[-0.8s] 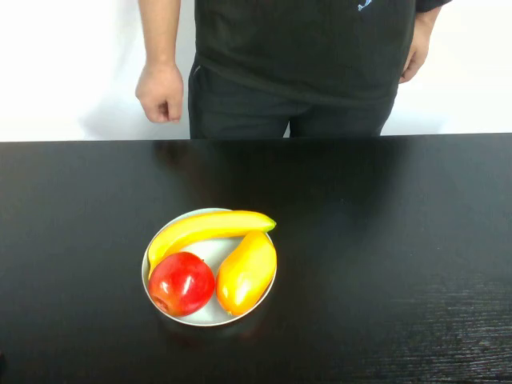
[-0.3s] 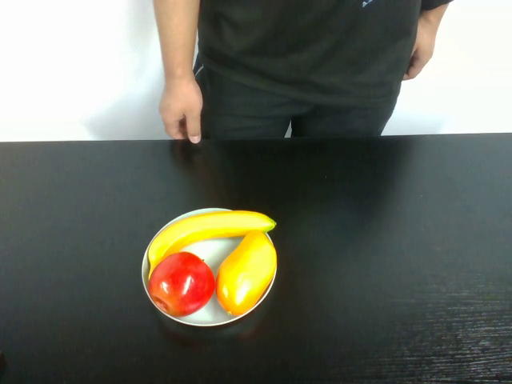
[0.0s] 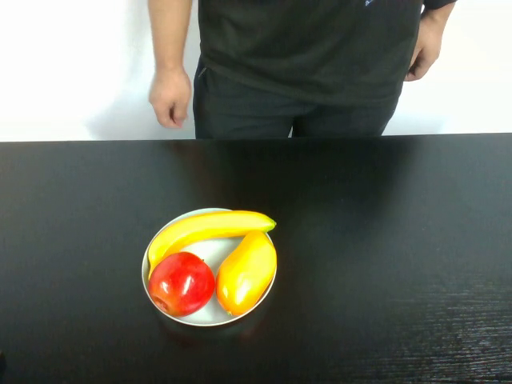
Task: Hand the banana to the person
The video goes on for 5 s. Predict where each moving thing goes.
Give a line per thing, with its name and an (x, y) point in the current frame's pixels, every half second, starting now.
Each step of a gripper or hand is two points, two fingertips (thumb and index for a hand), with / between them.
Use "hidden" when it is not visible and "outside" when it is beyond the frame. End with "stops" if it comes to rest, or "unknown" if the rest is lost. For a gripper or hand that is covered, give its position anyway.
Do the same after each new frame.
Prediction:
yellow banana: (205, 229) (205, 229) (205, 229) (205, 229) (205, 229) (205, 229) (205, 229) (204, 227) (200, 223) (214, 195) (240, 153)
human hand on the left: (180, 125)/(171, 126) (191, 99)/(184, 101) (191, 104)/(184, 106) (191, 112)/(184, 115) (190, 117)/(183, 121) (190, 111)/(182, 115) (194, 108)/(186, 112) (193, 110)/(185, 115) (192, 114)/(184, 118) (215, 133)/(216, 138) (253, 163)/(269, 171)
human hand on the right: (409, 70)/(406, 80) (408, 81)/(404, 89) (408, 82)/(404, 90) (407, 84)/(403, 92) (406, 84)/(402, 92) (405, 83)/(402, 92) (407, 81)/(404, 89) (408, 81)/(405, 89) (408, 82)/(404, 90) (409, 80)/(405, 87) (411, 75)/(408, 83)
robot's left gripper: outside outside outside outside (61, 260)/(61, 260) (193, 220)/(193, 220) (208, 201)/(219, 228) (207, 203)/(217, 232) (206, 218)/(209, 234) (203, 200)/(206, 217) (229, 161)/(231, 182)

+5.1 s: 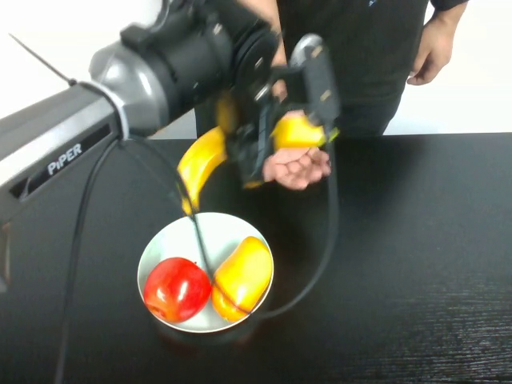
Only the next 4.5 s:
yellow banana: (245, 145) (279, 132) (289, 135) (287, 142) (283, 140) (281, 138) (278, 138) (269, 138) (253, 133) (250, 129)
human hand on the left: (260, 169)/(279, 178) (242, 171)/(299, 198) (223, 158)/(286, 178) (230, 155)/(273, 159) (235, 154)/(268, 148) (230, 152)/(265, 144) (227, 153)/(263, 144) (218, 150)/(254, 143) (202, 142)/(238, 136) (199, 137)/(236, 132)
robot's left gripper: (248, 137)/(249, 159) (289, 112)/(291, 134) (296, 122)/(298, 146) (286, 96)/(297, 140) (238, 147)/(240, 150) (148, 233)/(148, 234) (101, 245)/(101, 245) (51, 288)/(51, 288) outside outside

